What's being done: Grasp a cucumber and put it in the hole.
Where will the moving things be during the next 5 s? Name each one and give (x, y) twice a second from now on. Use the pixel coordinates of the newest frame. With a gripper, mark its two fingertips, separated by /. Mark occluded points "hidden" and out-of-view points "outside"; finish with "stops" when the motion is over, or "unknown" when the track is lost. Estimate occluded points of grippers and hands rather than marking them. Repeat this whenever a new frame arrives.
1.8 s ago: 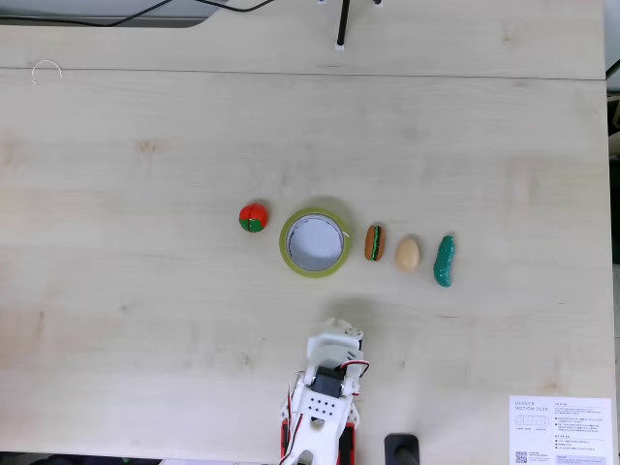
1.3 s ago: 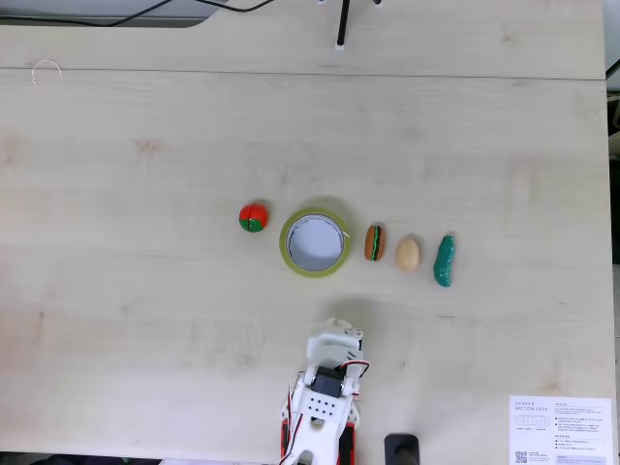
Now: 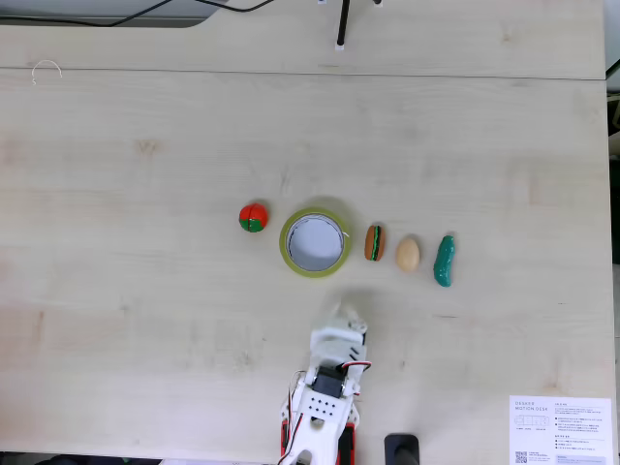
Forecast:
gripper: (344, 316)/(344, 316) (398, 287)/(398, 287) (415, 279)/(415, 279) (444, 271)/(446, 272) (451, 269)/(473, 276) (445, 274)/(491, 289) (442, 276)/(495, 300) (444, 267)/(491, 287) (434, 271)/(475, 285) (437, 263)/(474, 275) (433, 267)/(454, 274)

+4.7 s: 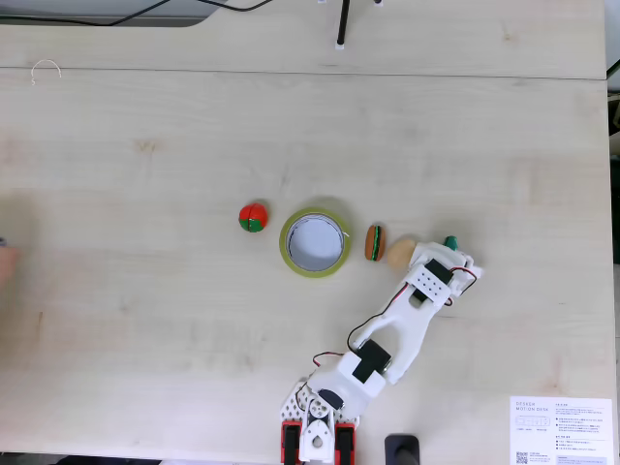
green toy cucumber: (446, 261) (444, 261) (438, 263) (448, 252) (460, 234) (421, 223) (354, 216) (337, 237) (335, 250) (324, 244) (316, 238)
gripper: (436, 263)/(468, 274) (431, 269)/(445, 274) (429, 271)/(435, 273) (437, 266)/(443, 268) (457, 247)/(463, 250) (428, 229)/(435, 231) (344, 214)/(352, 213) (334, 244)/(341, 243) (333, 257)/(339, 257) (324, 243)/(330, 242) (312, 238)/(318, 237)

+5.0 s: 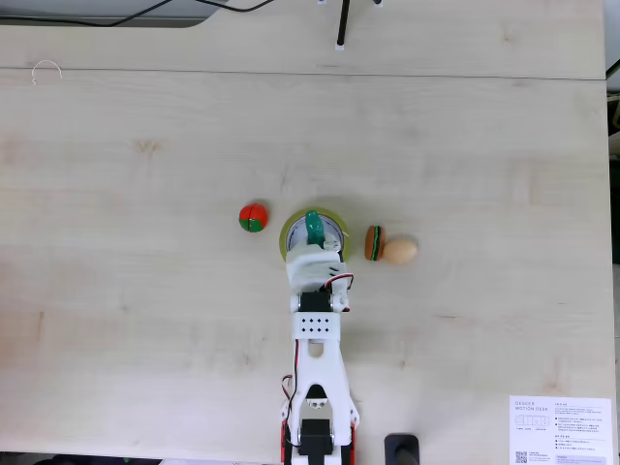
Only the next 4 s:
gripper: (312, 238)/(318, 237) (312, 234)/(350, 226) (312, 233)/(357, 223) (328, 243)/(360, 240) (349, 270)/(359, 271) (347, 301)/(350, 301) (342, 327)/(342, 327) stops

